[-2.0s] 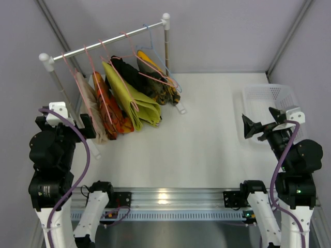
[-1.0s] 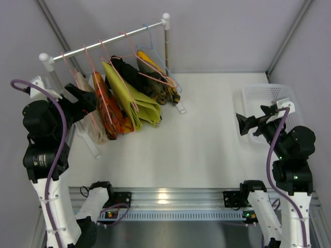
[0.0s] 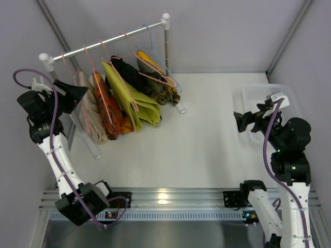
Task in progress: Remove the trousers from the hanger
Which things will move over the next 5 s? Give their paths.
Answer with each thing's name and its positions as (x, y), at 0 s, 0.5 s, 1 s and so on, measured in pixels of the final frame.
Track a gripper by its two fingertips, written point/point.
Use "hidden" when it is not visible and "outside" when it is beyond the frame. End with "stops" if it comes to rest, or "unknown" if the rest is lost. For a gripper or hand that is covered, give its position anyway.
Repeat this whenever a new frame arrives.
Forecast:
beige trousers: (93, 109) (92, 108) (90, 100) (90, 95) (99, 97) (111, 96) (117, 102) (99, 122) (110, 138) (114, 141) (125, 136)
pink wire hanger: (79, 91) (79, 91) (78, 88) (77, 86) (84, 91) (96, 103) (91, 91) (76, 82) (82, 96) (98, 105) (130, 98)
robot's left gripper: (81, 97)/(87, 88) (88, 88)/(89, 84) (88, 84)/(88, 84) (88, 81)/(88, 81) (95, 85)/(95, 85) (114, 109)/(114, 109) (100, 87)/(100, 87) (86, 76)/(86, 76) (96, 90)/(96, 90) (106, 97)/(106, 97) (128, 90)/(128, 90)
robot's right gripper: (235, 112)/(257, 104) (235, 112)/(257, 104) (235, 112)/(256, 104) (231, 113)/(252, 104) (230, 114)/(250, 105) (231, 114)/(252, 104) (232, 115)/(253, 105) (229, 113)/(248, 105) (226, 113)/(244, 105) (225, 113)/(243, 105) (224, 109)/(242, 103)

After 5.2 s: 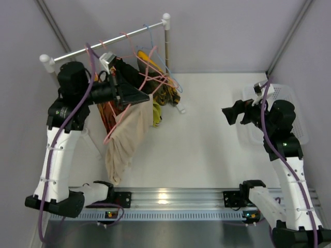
beige trousers: (128, 134) (171, 138) (187, 125) (198, 119) (203, 123) (205, 123) (207, 122) (206, 121) stops
pink wire hanger: (141, 96) (182, 100) (198, 86) (210, 75) (216, 78) (218, 78) stops
robot's left gripper: (149, 97)/(149, 97) (192, 106)/(192, 106) (210, 87)/(210, 87) (222, 75)/(222, 75) (226, 78)/(226, 78) (228, 78)/(228, 78) (228, 76)/(228, 76) (229, 74)/(229, 74) (228, 72)/(228, 72) (228, 72)/(228, 72) (229, 76)/(229, 76)
robot's right gripper: (223, 109)/(241, 103) (225, 115)/(244, 107) (222, 133)/(239, 125) (218, 133)/(234, 124) (219, 127)/(236, 112) (205, 136)/(218, 117) (210, 135)/(225, 118) (212, 141)/(226, 124) (207, 139)/(220, 123) (203, 128)/(220, 112) (205, 120)/(223, 106)

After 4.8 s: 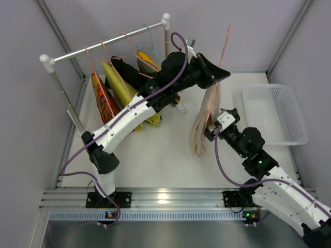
beige trousers: (205, 120) (208, 118) (208, 120) (214, 114) (221, 108) (240, 90) (261, 80) (275, 75) (291, 80) (280, 100) (261, 106)
pink wire hanger: (218, 74) (219, 78) (220, 82) (216, 82) (212, 89) (204, 104) (199, 111) (198, 111) (197, 110) (197, 106) (199, 100)
robot's left gripper: (229, 73)/(229, 73) (230, 77)/(230, 77) (230, 83)/(230, 83) (225, 79)/(225, 79) (220, 90)/(220, 90) (212, 104)/(212, 104) (207, 114)/(208, 114) (207, 114)/(207, 114) (206, 111)/(206, 111) (207, 106)/(207, 106) (209, 98)/(209, 98)
robot's right gripper: (203, 123)/(220, 109) (206, 119)/(224, 105) (215, 111)/(215, 111) (228, 97)/(229, 96) (243, 85)/(244, 84) (269, 62)/(270, 61) (290, 44)/(292, 44) (309, 37)/(311, 37) (323, 36)/(324, 36) (295, 76)/(296, 75) (281, 78)/(282, 78)

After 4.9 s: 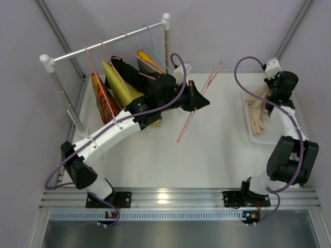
pink wire hanger: (199, 102) (200, 93) (162, 78) (116, 82) (93, 98) (93, 99) (92, 80) (71, 90) (79, 92) (78, 84) (81, 92)
robot's left gripper: (209, 102)/(209, 102) (210, 92)/(210, 92) (177, 76)/(177, 76) (117, 78)/(117, 78) (105, 114)/(105, 114) (100, 106)/(100, 106) (98, 77)/(98, 77) (81, 88)/(81, 88) (83, 100)/(87, 90) (76, 100)/(88, 93) (98, 85)/(107, 79)
robot's right gripper: (283, 81)/(283, 80) (267, 88)/(288, 81) (268, 87)/(291, 82) (263, 83)/(285, 78) (258, 82)/(279, 77) (256, 81)/(278, 75) (256, 80)/(277, 74) (255, 82)/(275, 77) (254, 84)/(274, 79) (253, 86)/(273, 81) (250, 88)/(270, 83)

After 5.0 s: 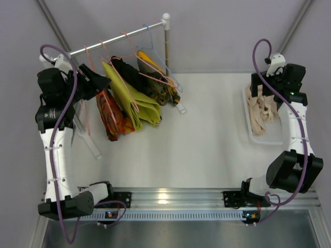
pink wire hanger: (82, 93) (87, 90) (91, 88) (94, 87) (95, 88) (93, 87) (90, 85) (92, 85) (92, 83) (90, 81) (93, 81)
orange camouflage trousers: (111, 110) (111, 110) (111, 110) (113, 110) (114, 110) (118, 109) (132, 137) (144, 149) (149, 156) (196, 140) (208, 106)
pink wire hanger: (100, 85) (100, 85) (101, 84) (101, 83) (101, 81) (103, 83) (121, 111) (139, 129) (143, 138) (199, 106) (216, 81)
robot's left gripper: (100, 85)/(109, 79) (93, 80)/(100, 75) (103, 79)/(108, 76) (107, 77)/(107, 77) (108, 74)/(108, 74) (113, 76)/(113, 76) (132, 107)/(132, 107) (153, 130)/(153, 130) (155, 139)/(155, 139) (207, 111)/(207, 111) (227, 76)/(227, 76)
robot's right gripper: (250, 88)/(270, 83) (250, 90)/(269, 85) (250, 90)/(269, 85) (249, 91)/(269, 86) (248, 93)/(268, 89) (249, 93)/(268, 88) (248, 92)/(268, 88) (248, 93)/(267, 89) (247, 94)/(266, 90) (248, 95)/(268, 92) (245, 103)/(265, 95)

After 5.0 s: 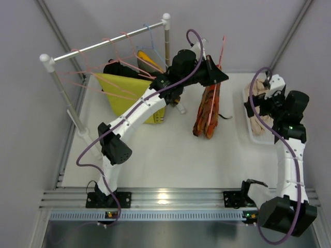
orange camouflage trousers: (208, 106) (201, 103) (213, 115) (211, 112) (213, 108) (212, 108) (207, 110) (213, 107) (227, 98) (240, 86) (272, 77)
pink wire hanger: (216, 81) (214, 72) (218, 82) (218, 79) (218, 78) (217, 79) (217, 78) (220, 80) (215, 89) (209, 99) (206, 106)
robot's left gripper: (227, 76)/(227, 76) (221, 65)/(221, 65) (227, 75)/(227, 75) (229, 73)/(229, 73) (228, 72)/(228, 72) (228, 73)/(228, 73) (229, 74)/(229, 74) (233, 74)/(233, 74) (225, 78)/(225, 78) (219, 100)/(219, 100) (213, 108)/(213, 108)
robot's right gripper: (245, 103)/(265, 95) (228, 124)/(243, 108) (219, 124)/(231, 110) (216, 115)/(229, 101) (218, 104)/(231, 94) (220, 101)/(234, 93) (213, 102)/(226, 92) (218, 93)/(219, 93) (233, 79)/(234, 79) (257, 61)/(258, 61) (298, 42)/(300, 42)

